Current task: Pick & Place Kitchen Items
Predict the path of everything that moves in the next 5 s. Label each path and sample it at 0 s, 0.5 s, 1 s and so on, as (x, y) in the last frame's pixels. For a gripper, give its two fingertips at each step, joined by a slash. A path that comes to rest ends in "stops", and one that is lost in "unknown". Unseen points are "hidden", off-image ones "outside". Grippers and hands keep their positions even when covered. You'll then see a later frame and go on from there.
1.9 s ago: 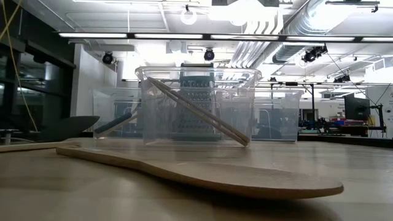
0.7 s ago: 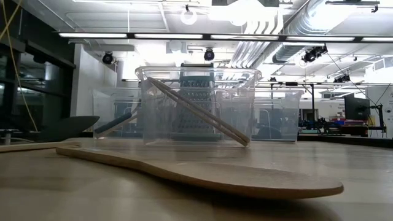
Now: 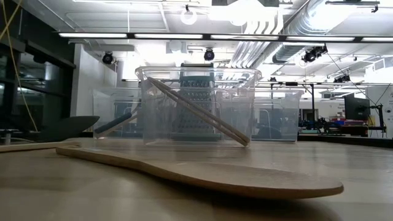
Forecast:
thin metal utensil: hidden hidden (233, 9) (244, 33) (254, 51) (256, 66) (254, 85) (249, 89) (257, 90) (246, 114) (243, 120)
robot's left gripper: outside outside outside outside (192, 15)/(192, 14) (187, 29)/(187, 29) (178, 20)/(178, 20) (153, 13)/(153, 13) (147, 9)/(147, 9) stops
robot's right gripper: outside outside outside outside (253, 22)/(256, 23) (261, 47)/(264, 48) (270, 67)/(273, 69) (267, 75)/(269, 78) (264, 74)/(268, 79) (257, 71)/(261, 74) (254, 50)/(257, 53)

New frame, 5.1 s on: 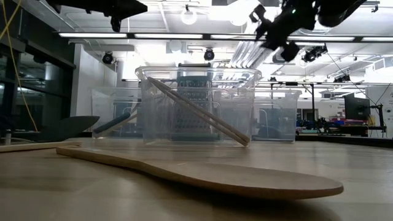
robot's left gripper: (146, 9)/(146, 9) (146, 13)/(146, 13) (142, 25)/(142, 21) (118, 36)/(119, 27) (97, 52)/(100, 44) (81, 61)/(85, 53) (54, 85)/(60, 80) (30, 97)/(38, 96) (17, 100)/(25, 99) (19, 109)/(32, 111) (13, 126)/(23, 129)
robot's right gripper: (255, 42)/(258, 46) (255, 8)/(257, 13) outside/(248, 8) outside outside outside/(253, 4) (268, 0)/(263, 15) (270, 6)/(265, 20) (273, 12)/(269, 26) stops

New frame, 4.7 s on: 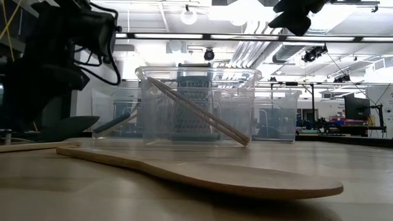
dark gray serving spoon: (50, 127) (50, 127) (50, 127) (52, 127) (54, 107) (56, 82) (58, 58) (80, 45) (102, 32) (117, 34) (129, 45)
robot's left gripper: (16, 114)/(28, 118) (3, 134)/(13, 138) outside/(8, 144) (1, 142)/(4, 143) (12, 128)/(15, 129) (36, 88)/(39, 88) (46, 65)/(49, 65) (77, 45)/(81, 44) (109, 28)/(112, 27) (124, 18)/(127, 18) (127, 42)/(130, 43)
robot's right gripper: (273, 12)/(269, 26) (273, 12)/(269, 26) (273, 12)/(269, 26) (273, 12)/(269, 26) (273, 12)/(270, 26) (273, 12)/(270, 26) (274, 12)/(270, 27) (273, 14)/(269, 28) (271, 16)/(269, 29) (271, 17)/(269, 30) (265, 16)/(266, 29)

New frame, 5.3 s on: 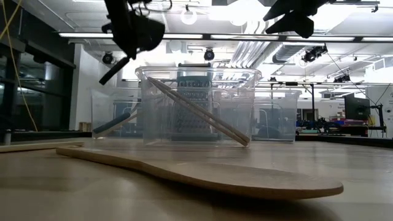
dark gray serving spoon: (136, 52) (139, 66) (135, 69) (133, 73) (134, 80) (136, 85) (136, 85) (135, 86) (135, 86) (135, 90) (136, 96)
robot's left gripper: (130, 57)/(132, 58) (134, 72)/(136, 73) (129, 76)/(132, 78) (127, 77)/(129, 79) (131, 85)/(133, 87) (133, 90)/(135, 91) (133, 90)/(135, 91) (130, 91)/(133, 93) (130, 91)/(133, 93) (131, 93)/(137, 95) (129, 83)/(137, 85)

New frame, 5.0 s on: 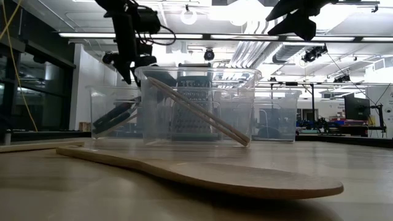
robot's left gripper: (129, 83)/(137, 85) (128, 70)/(137, 71) (135, 61)/(144, 59) (122, 48)/(132, 44) (112, 43)/(122, 38) (102, 37)/(110, 32) (82, 30)/(85, 22) (52, 36)/(52, 23) (44, 34)/(44, 19) (43, 35)/(43, 20) (32, 36)/(33, 20)
robot's right gripper: (266, 21)/(268, 34) (266, 21)/(268, 33) (268, 16)/(269, 31) (276, 19)/(276, 35) (281, 19)/(281, 36) (285, 14)/(286, 32) (273, 2)/(277, 23) outside/(263, 24) outside/(265, 24) outside/(266, 23) outside/(266, 17)

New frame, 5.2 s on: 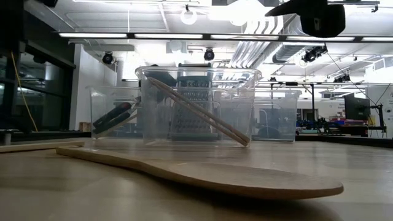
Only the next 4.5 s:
robot's left gripper: (21, 47)/(25, 34) outside/(3, 68) outside outside outside outside outside outside outside outside
robot's right gripper: outside/(265, 15) outside/(263, 13) outside/(263, 9) outside outside outside stops

